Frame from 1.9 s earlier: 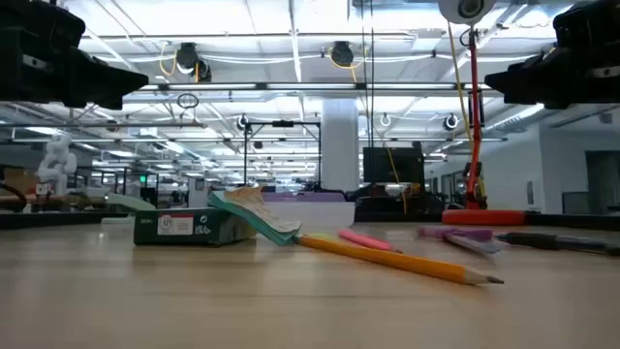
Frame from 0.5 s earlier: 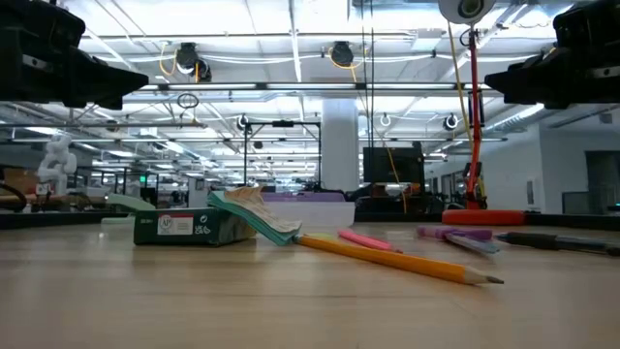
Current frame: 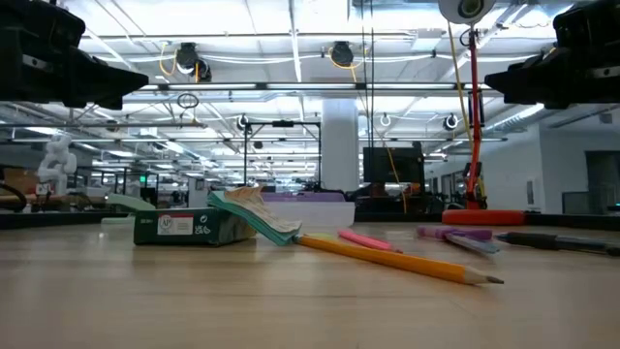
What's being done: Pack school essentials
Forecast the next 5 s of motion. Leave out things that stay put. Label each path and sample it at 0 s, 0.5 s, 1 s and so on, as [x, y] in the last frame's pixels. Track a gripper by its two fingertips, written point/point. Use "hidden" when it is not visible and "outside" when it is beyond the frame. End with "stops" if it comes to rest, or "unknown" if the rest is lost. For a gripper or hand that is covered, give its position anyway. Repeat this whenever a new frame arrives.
robot's left gripper: [146, 82]/[146, 82] [146, 82]/[146, 82] [146, 82]/[146, 82] [146, 82]/[146, 82] [146, 82]/[146, 82] [146, 82]/[146, 82] [146, 82]/[146, 82] [146, 82]/[146, 82] [147, 76]/[147, 76] [152, 53]/[151, 53] outside
robot's right gripper: [487, 93]/[487, 93] [487, 93]/[487, 93] [487, 93]/[487, 93] [487, 93]/[487, 93] [487, 92]/[487, 92] [488, 52]/[488, 52] outside outside outside outside [433, 33]/[433, 33]

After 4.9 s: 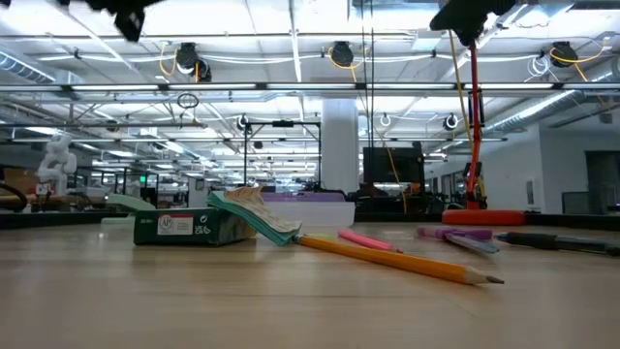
robot's left gripper: outside outside outside outside outside [272, 2]/outside [269, 15]/[270, 4] [277, 40]/[280, 28] [279, 49]/[281, 38] [284, 46]/[286, 34] [284, 45]/[286, 34]
robot's right gripper: [433, 28]/[433, 28] [435, 45]/[435, 45] [443, 34]/[443, 34] [470, 49]/[470, 49] [443, 80]/[443, 80] [439, 88]/[439, 88] [434, 91]/[434, 91] [476, 94]/[464, 109] [547, 103]/[525, 123] [539, 183]/[528, 189] [537, 223]/[530, 219]

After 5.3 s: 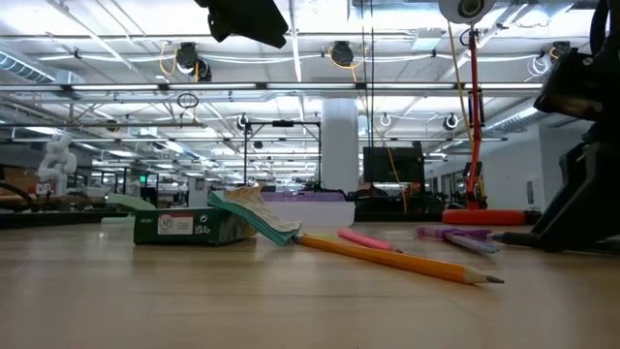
black pen: [556, 242] [559, 220] [561, 197] [527, 130] [460, 81] [447, 75] [448, 71] [446, 64] [444, 61] stops
robot's left gripper: [284, 45]/[286, 34] [285, 45]/[286, 34] [298, 29]/[300, 17] [318, 1]/outside [343, 31]/[357, 17] [365, 46]/[383, 48] [387, 40]/[406, 41] [390, 45]/[408, 45] [396, 47]/[405, 47] [400, 51]/[405, 51] [400, 52]/[405, 51]
robot's right gripper: [533, 225]/[529, 222] [542, 233]/[540, 232] [544, 187]/[541, 187] [490, 116]/[487, 116] [424, 70]/[423, 70] [423, 72]/[422, 72] [424, 70]/[422, 70] [416, 53]/[415, 54] stops

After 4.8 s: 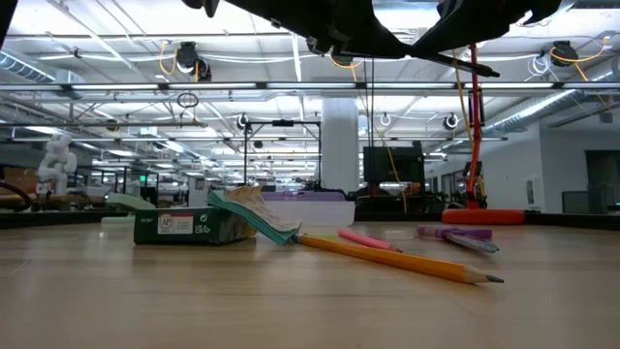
black pen: [443, 59] [443, 59] [442, 59] [442, 59] [441, 60] [425, 53] [391, 34] [337, 51] [327, 87] [320, 132] [315, 169]
robot's left gripper: [401, 52]/[404, 52] [403, 49]/[407, 47] [403, 48]/[408, 46] [402, 48]/[410, 44] [403, 49]/[406, 48] [405, 44]/[408, 42] [367, 17]/[369, 14] [311, 31]/[313, 29] [302, 70]/[303, 69] [306, 128]/[308, 127] [294, 159]/[296, 158]
robot's right gripper: [416, 52]/[415, 53] [416, 52]/[414, 53] [416, 52]/[414, 53] [415, 52]/[414, 53] [416, 52]/[414, 53] [425, 23]/[417, 33] outside/[448, 3] outside/[454, 11] [465, 6]/[451, 19] [461, 10]/[447, 21] [461, 11]/[447, 22]

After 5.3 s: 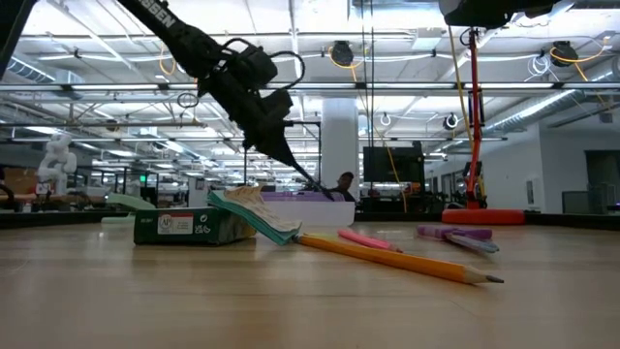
black pen: [311, 180] [311, 187] [311, 194] [311, 200] hidden hidden hidden hidden hidden hidden hidden
robot's left gripper: [293, 166]/[294, 165] [288, 180]/[289, 179] [290, 179]/[291, 179] [290, 192]/[292, 192] [279, 198]/[283, 200] [284, 148]/[289, 148] [292, 108]/[296, 107] [315, 92]/[321, 85] [372, 135]/[398, 137] [368, 162]/[404, 156] [357, 182]/[401, 183]
robot's right gripper: [461, 11]/[447, 22] [459, 5]/[446, 17] [459, 3]/[445, 15] [458, 1]/[445, 13] [458, 1]/[445, 13] [459, 2]/[445, 14] [458, 1]/[445, 13] outside/[445, 14] [452, 20]/[439, 32] [449, 26]/[436, 36] [447, 19]/[434, 30]

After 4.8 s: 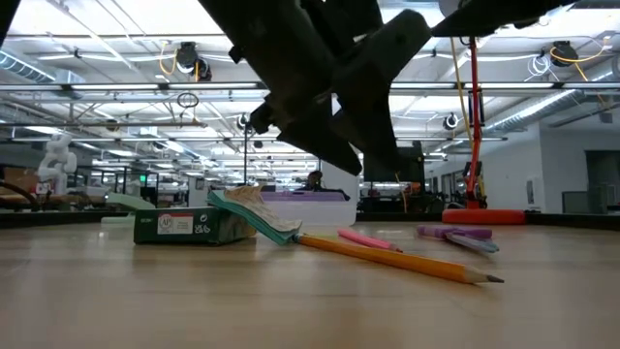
orange pencil: [399, 261] [399, 261] [399, 261] [335, 265] [319, 267] [286, 264] [154, 252] stops
purple scissors: [458, 238] [458, 238] [458, 238] [458, 238] [458, 238] [462, 237] [479, 237] stops
yellow eraser: [320, 238] [320, 238] [320, 238] [320, 238] [320, 238] [320, 238] [320, 238] [320, 238] [320, 238] [322, 237] [331, 231]
robot's left gripper: [358, 166]/[394, 164] [355, 210]/[400, 219] [358, 229]/[387, 239] [369, 234]/[379, 240] [354, 244]/[375, 251] [365, 250]/[373, 252] [371, 244]/[375, 245] [379, 218]/[380, 218] [362, 224]/[368, 226] [339, 232]/[354, 239] [349, 238]/[357, 242]
robot's right gripper: [448, 24]/[435, 33] [446, 17]/[434, 29] [445, 17]/[433, 27] [449, 30]/[436, 40] [448, 35]/[435, 45] [447, 31]/[434, 42] [447, 31]/[434, 42] [450, 39]/[437, 48] [455, 56]/[441, 63] [457, 62]/[443, 68] [457, 62]/[443, 68]

